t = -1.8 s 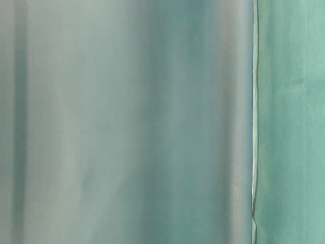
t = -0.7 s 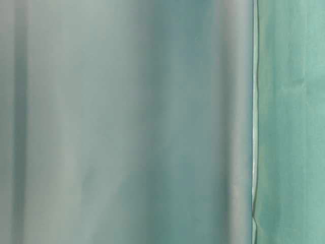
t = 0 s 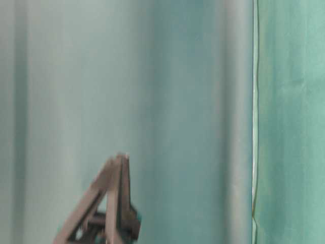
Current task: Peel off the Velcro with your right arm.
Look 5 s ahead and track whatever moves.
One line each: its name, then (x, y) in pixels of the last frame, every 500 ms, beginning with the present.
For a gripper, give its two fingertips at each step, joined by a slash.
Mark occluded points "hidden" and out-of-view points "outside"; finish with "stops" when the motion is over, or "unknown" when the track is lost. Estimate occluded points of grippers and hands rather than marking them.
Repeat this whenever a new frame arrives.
black Velcro strap: hidden hidden hidden hidden hidden hidden hidden hidden (160, 113) (109, 130) (95, 136)
left gripper: (121, 155)/(126, 156) (143, 106)/(148, 110) (213, 106)/(216, 110) (284, 106)/(285, 110) (324, 105)/(324, 109) (324, 105)/(324, 108) (324, 104)/(324, 107) (248, 110)/(247, 112) (171, 123)/(170, 126) (120, 138)/(123, 141) (101, 140)/(109, 143)

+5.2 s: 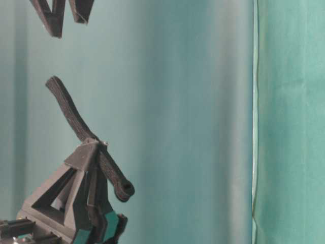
black Velcro strap: (89, 138) (94, 147) (100, 150) (101, 151) (102, 151) (102, 152) stops
left gripper: (93, 141)/(103, 144) (97, 149)/(107, 152) (102, 151)/(112, 155) (103, 152)/(114, 155) (105, 152)/(115, 155) (105, 152)/(115, 156) (105, 154)/(115, 158) stops
right gripper: (57, 37)/(81, 22) (60, 62)/(87, 53) (62, 80)/(90, 74) (66, 86)/(95, 80) (69, 92)/(100, 86) (72, 95)/(104, 90) (73, 96)/(105, 90) (73, 97)/(102, 92) (77, 99)/(107, 95) (81, 98)/(108, 96) (84, 98)/(109, 97)

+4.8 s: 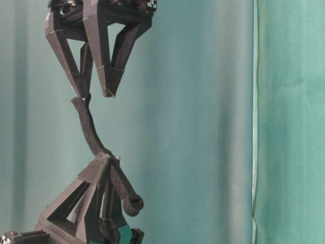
black Velcro strap: (103, 153) (104, 154) (107, 156) (109, 157) (108, 157) (109, 158) (109, 158) (112, 160) (113, 160) (110, 160) (108, 159)
left gripper: (105, 155)/(115, 159) (106, 156)/(117, 160) (109, 157)/(119, 161) (111, 158)/(121, 162) (109, 158)/(119, 162) (110, 158)/(120, 162) (110, 158)/(120, 162) (113, 160)/(123, 164) (114, 160)/(124, 164) (111, 160)/(122, 164) (109, 160)/(119, 163)
right gripper: (84, 97)/(109, 97) (84, 98)/(108, 99) (83, 97)/(107, 97) (83, 95)/(106, 95) (85, 97)/(109, 96) (89, 101)/(115, 100) (85, 102)/(109, 102) (86, 103)/(99, 103) (87, 103)/(91, 104) (92, 109)/(96, 110) (96, 115)/(101, 116)

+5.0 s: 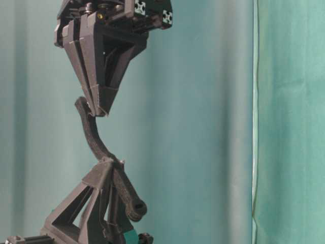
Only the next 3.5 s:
black Velcro strap: (108, 159) (106, 158) (104, 157) (101, 156) (102, 156) stops
left gripper: (109, 160)/(119, 163) (106, 160)/(116, 163) (103, 160)/(113, 162) (97, 159)/(109, 161) (97, 159)/(108, 161) (98, 160)/(109, 162) stops
right gripper: (96, 115)/(101, 116) (105, 133)/(110, 133) (114, 150)/(119, 150) (125, 169)/(131, 169) (140, 179)/(146, 178) (150, 164)/(157, 163) (161, 149)/(168, 148) (172, 134)/(179, 133)

